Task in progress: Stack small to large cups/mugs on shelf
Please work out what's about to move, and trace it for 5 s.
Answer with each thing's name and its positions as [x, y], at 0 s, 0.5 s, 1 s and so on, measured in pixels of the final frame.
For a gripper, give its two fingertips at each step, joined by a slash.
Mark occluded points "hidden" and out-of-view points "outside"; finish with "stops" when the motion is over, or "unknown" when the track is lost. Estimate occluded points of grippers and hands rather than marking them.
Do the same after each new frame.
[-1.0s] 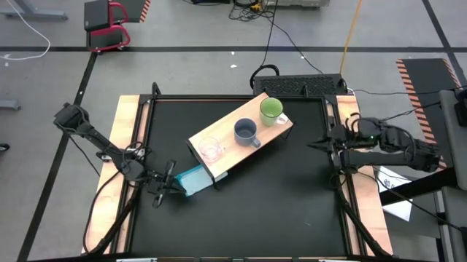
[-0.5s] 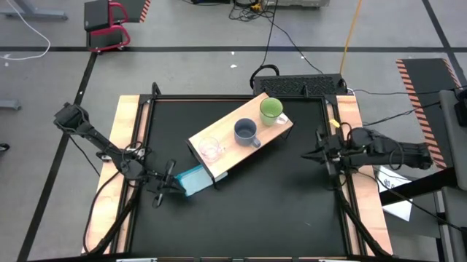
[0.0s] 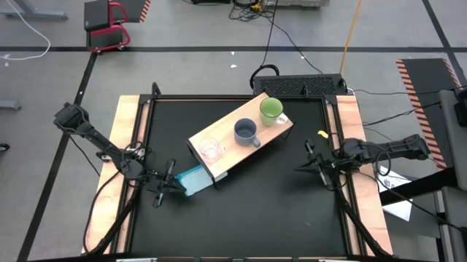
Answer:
left gripper: [186, 191]/[187, 189] [184, 188]/[184, 186] [181, 185]/[181, 183] [181, 181]/[181, 180] [183, 177]/[183, 175] stops

